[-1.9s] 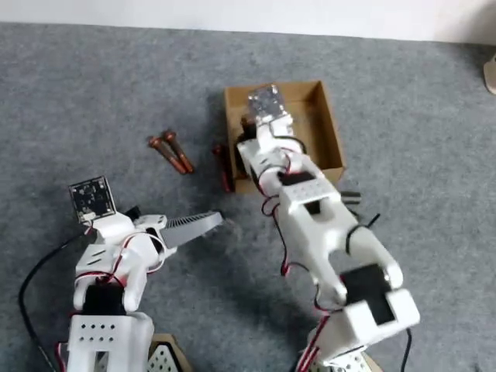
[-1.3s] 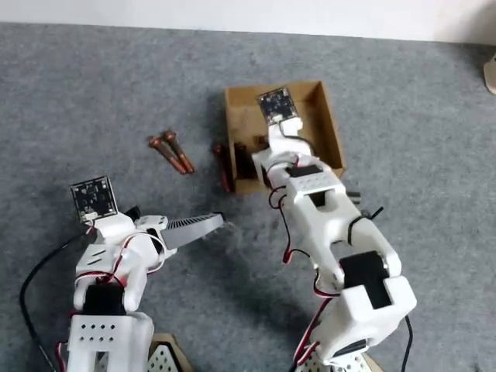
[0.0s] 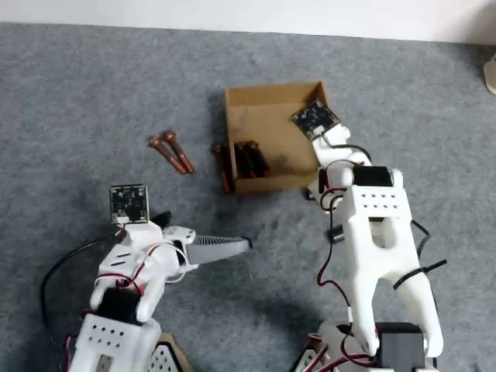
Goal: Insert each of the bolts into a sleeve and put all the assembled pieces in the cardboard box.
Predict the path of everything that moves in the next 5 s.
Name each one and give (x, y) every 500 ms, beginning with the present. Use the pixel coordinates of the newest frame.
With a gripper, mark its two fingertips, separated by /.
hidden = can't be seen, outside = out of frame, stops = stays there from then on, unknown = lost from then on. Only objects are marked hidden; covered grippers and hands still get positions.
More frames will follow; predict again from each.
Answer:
black sleeve: (317, 194) (317, 194) (317, 194) (313, 200) (308, 206) (304, 212) (304, 222) (303, 231) (303, 240) stops
left gripper: (168, 214)/(250, 243) (167, 222)/(249, 250) (167, 224)/(249, 251) (157, 228)/(241, 248) (147, 232)/(234, 245) (138, 236)/(226, 243) (140, 210)/(224, 216) (142, 185)/(221, 189) (147, 160)/(219, 162) (164, 160)/(225, 155) (171, 156)/(225, 151)
right gripper: (315, 191)/(341, 175) (323, 202)/(338, 176) (321, 208)/(324, 181) (313, 211)/(319, 189) (306, 214)/(315, 197) (298, 217)/(310, 205) (298, 226)/(310, 216) (297, 235)/(310, 226) (296, 244)/(310, 235) stops

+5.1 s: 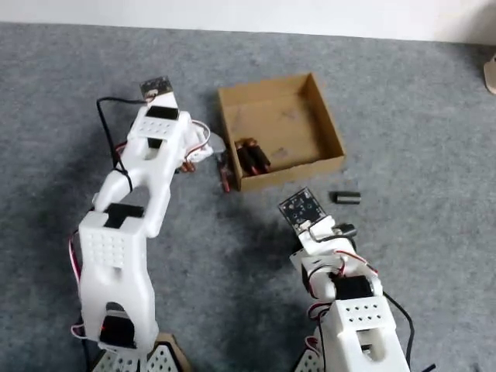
copper bolt: (222, 167) (215, 164) (205, 167) (194, 172) (184, 161) (177, 168) (175, 168) (190, 164) (214, 164) (222, 158) (230, 166)
copper bolt: (167, 154) hidden hidden hidden (174, 174) (174, 174) hidden hidden hidden hidden hidden
copper bolt: (178, 151) (185, 151) (188, 151) hidden (181, 152) (180, 162) hidden hidden (225, 173) (229, 164) (239, 168)
black sleeve: (301, 243) (301, 243) (301, 243) (297, 242) (286, 240) (282, 239) (274, 242) (259, 231) (243, 210) (249, 205) (250, 206)
left gripper: (172, 155)/(225, 150) (181, 154)/(219, 151) (189, 158)/(211, 157) (189, 160)/(200, 161) (178, 149)/(189, 150) (171, 155)/(183, 156) (169, 158)/(183, 159) (182, 157)/(197, 158) (205, 158)/(220, 159) (213, 149)/(229, 149) (222, 159)/(236, 156)
right gripper: (295, 246)/(308, 238) (295, 246)/(308, 238) (295, 246)/(308, 238) (291, 246)/(304, 237) (280, 243)/(293, 235) (275, 243)/(289, 234) (268, 246)/(281, 237) (253, 235)/(266, 225) (236, 214)/(250, 202) (240, 211)/(256, 199) (241, 211)/(256, 199)

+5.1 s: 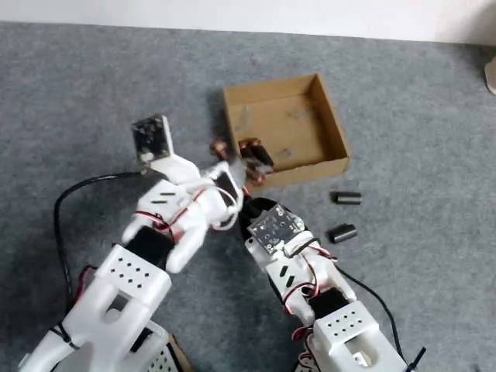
copper bolt: (232, 167) (231, 172) (226, 174) (225, 176) (227, 175) (227, 177) (229, 182) (234, 187) (238, 192) hidden hidden
copper bolt: (241, 169) (240, 172) (233, 173) (233, 173) (236, 173) (236, 175) (237, 180) (240, 182) hidden hidden hidden
black sleeve: (250, 206) (251, 207) (251, 206) (252, 205) (251, 206) (250, 207) (250, 208) (250, 210) (251, 211) (252, 212) (266, 203)
left gripper: (223, 161)/(238, 157) (223, 165)/(238, 161) (218, 166)/(232, 164) (218, 168)/(232, 165) (219, 166)/(234, 162) (219, 168)/(235, 163) (220, 174)/(235, 168) (224, 179)/(244, 173) (225, 184)/(257, 177) (223, 185)/(277, 180) (196, 189)/(255, 179)
right gripper: (241, 212)/(257, 199) (242, 212)/(257, 200) (242, 211)/(258, 199) (243, 210)/(259, 198) (242, 211)/(258, 200) (242, 212)/(257, 201) (242, 213)/(258, 201) (243, 214)/(258, 202) (243, 215)/(259, 203) (245, 216)/(261, 204) (257, 206)/(275, 197)

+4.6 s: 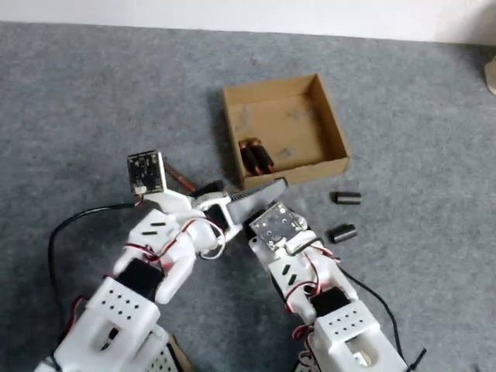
copper bolt: hidden hidden (281, 185) (279, 154) (277, 131) (273, 138) (270, 144) stops
black sleeve: (253, 213) (269, 201) (282, 185) (279, 155) (277, 132) (273, 138) (269, 143) stops
left gripper: (222, 184)/(285, 181) (190, 191)/(248, 178) (163, 197)/(218, 176) (157, 201)/(218, 182) (152, 204)/(218, 186) stops
right gripper: (246, 217)/(262, 205) (260, 204)/(278, 195) (272, 187)/(290, 181) (270, 158)/(289, 151) (276, 136)/(296, 130) (315, 146)/(339, 144) (354, 155)/(383, 158) (353, 178)/(383, 176) (350, 197)/(374, 185) (352, 207)/(366, 184) (347, 211)/(353, 184)

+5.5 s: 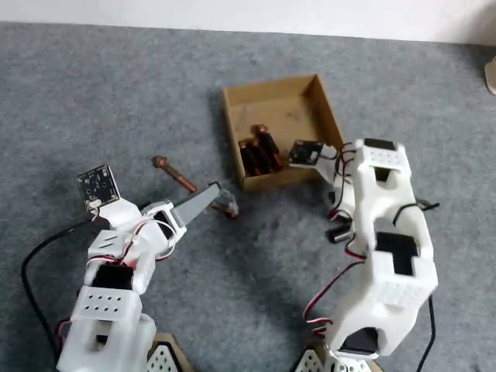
black sleeve: hidden (347, 198) (346, 200) hidden hidden (319, 229) stops
left gripper: (152, 204)/(219, 185) (152, 204)/(219, 185) (152, 204)/(219, 185) (148, 209)/(220, 196) (139, 218)/(226, 221) (129, 217)/(197, 234) (126, 183)/(170, 164) (148, 179)/(193, 159) (151, 178)/(186, 155) (156, 174)/(174, 159) (157, 170)/(167, 160)
right gripper: (344, 210)/(348, 185) (345, 206)/(351, 190) (340, 201)/(353, 191) (322, 206)/(338, 200) (316, 229)/(333, 226) (312, 231)/(329, 227) stops

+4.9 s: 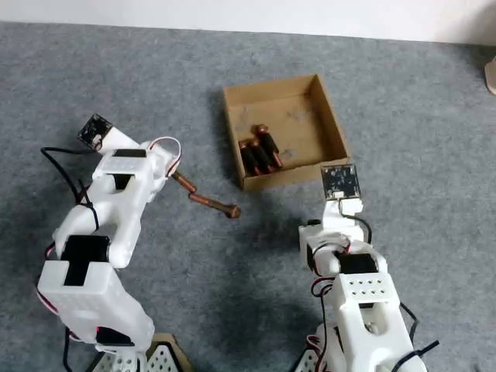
copper bolt: (174, 174) (161, 174) (167, 176) (190, 170) (225, 163) (248, 170) (248, 173) (241, 170) (235, 169) stops
black sleeve: (318, 230) (318, 230) (300, 227) (281, 213) (273, 197) (267, 199) (267, 200) (261, 202) (257, 205) (255, 206) (254, 207)
left gripper: (159, 170)/(170, 160) (147, 170)/(158, 160) (157, 167)/(168, 162) (181, 160)/(193, 159) (216, 153)/(228, 153) (239, 159)/(252, 158) (236, 161)/(250, 159) (229, 156)/(243, 154) (224, 156)/(238, 152) (224, 158)/(237, 154) (223, 160)/(237, 156)
right gripper: (310, 232)/(327, 228) (310, 232)/(327, 228) (292, 229)/(309, 224) (271, 214)/(289, 207) (263, 198)/(281, 190) (258, 202)/(276, 193) (258, 203)/(276, 193) (252, 204)/(270, 194) (248, 206)/(265, 196) (246, 208)/(263, 197) (244, 210)/(261, 198)

